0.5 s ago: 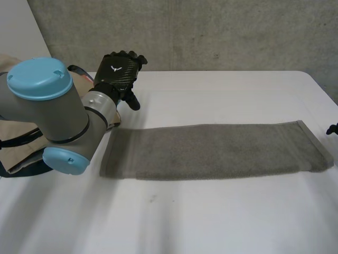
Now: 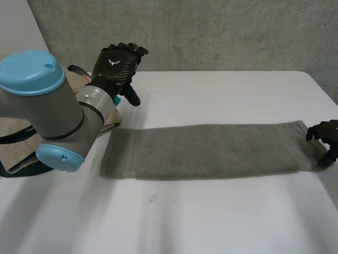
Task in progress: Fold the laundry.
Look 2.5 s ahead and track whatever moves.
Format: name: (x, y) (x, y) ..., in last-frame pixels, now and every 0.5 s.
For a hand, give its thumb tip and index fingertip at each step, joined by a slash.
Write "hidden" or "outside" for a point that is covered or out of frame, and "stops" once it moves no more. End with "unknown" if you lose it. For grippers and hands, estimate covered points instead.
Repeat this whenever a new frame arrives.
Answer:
gray towel: (214, 151) (219, 151) (222, 155) (190, 156) (190, 156) (161, 162)
left black robot hand: (137, 104)/(146, 52) (136, 105)/(146, 53) (123, 100)/(130, 47) (95, 94)/(99, 39) (143, 106)/(152, 55) (108, 101)/(114, 48)
right black robot hand: (321, 165)/(308, 139) (333, 154)/(331, 147) outside (144, 166)/(132, 149) (242, 169)/(237, 151) (133, 175)/(121, 159)

